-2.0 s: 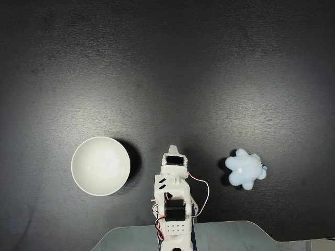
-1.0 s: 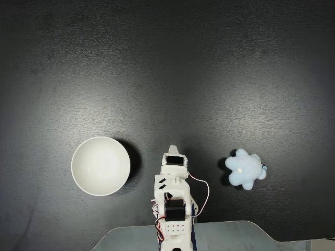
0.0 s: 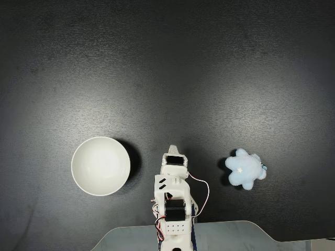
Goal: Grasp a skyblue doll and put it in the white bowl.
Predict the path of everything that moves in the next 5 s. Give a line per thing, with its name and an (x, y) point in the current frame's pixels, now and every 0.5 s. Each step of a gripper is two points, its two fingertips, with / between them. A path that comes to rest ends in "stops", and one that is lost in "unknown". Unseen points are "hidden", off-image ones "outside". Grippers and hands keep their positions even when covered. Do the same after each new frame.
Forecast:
white robot gripper: (173, 146)/(173, 148) (166, 132)/(166, 134) (158, 118)/(158, 120) (169, 120)/(169, 123) (237, 157)/(236, 160) (265, 180)/(263, 182) (254, 178)/(253, 181) (252, 170)/(253, 182) (250, 161)/(253, 182) (237, 155)/(250, 180) (234, 153)/(250, 180)

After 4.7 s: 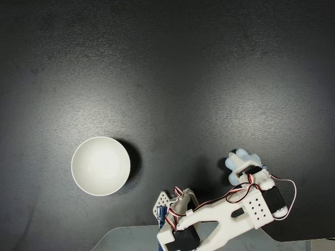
sky-blue plush doll: (245, 169) (245, 169) (245, 169) (245, 169) (246, 172) (249, 175) (251, 175) (253, 175) (220, 161) (146, 160) (96, 185)
white robot gripper: (231, 153)/(248, 179) (236, 153)/(251, 181) (241, 154)/(254, 182) (238, 153)/(254, 182) (241, 162)/(253, 180) (249, 169)/(254, 180) (256, 169)/(254, 180) (263, 170)/(255, 179) (226, 153)/(220, 165) (141, 152)/(146, 163) (83, 185)/(98, 190)

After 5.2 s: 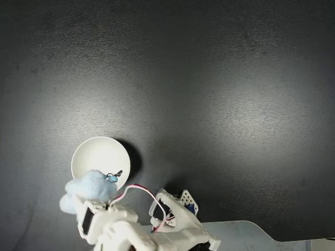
sky-blue plush doll: (88, 194) (93, 176) (90, 170) (86, 169) (81, 168) (96, 169) stops
white robot gripper: (75, 196)/(92, 199) (84, 178)/(97, 183) (85, 172)/(97, 177) (75, 169)/(96, 177) (57, 165)/(96, 177) (66, 147)/(102, 163) (121, 85)/(132, 114) (154, 136)/(158, 153) (172, 160)/(173, 169) (171, 147)/(171, 153) (171, 144)/(171, 147)

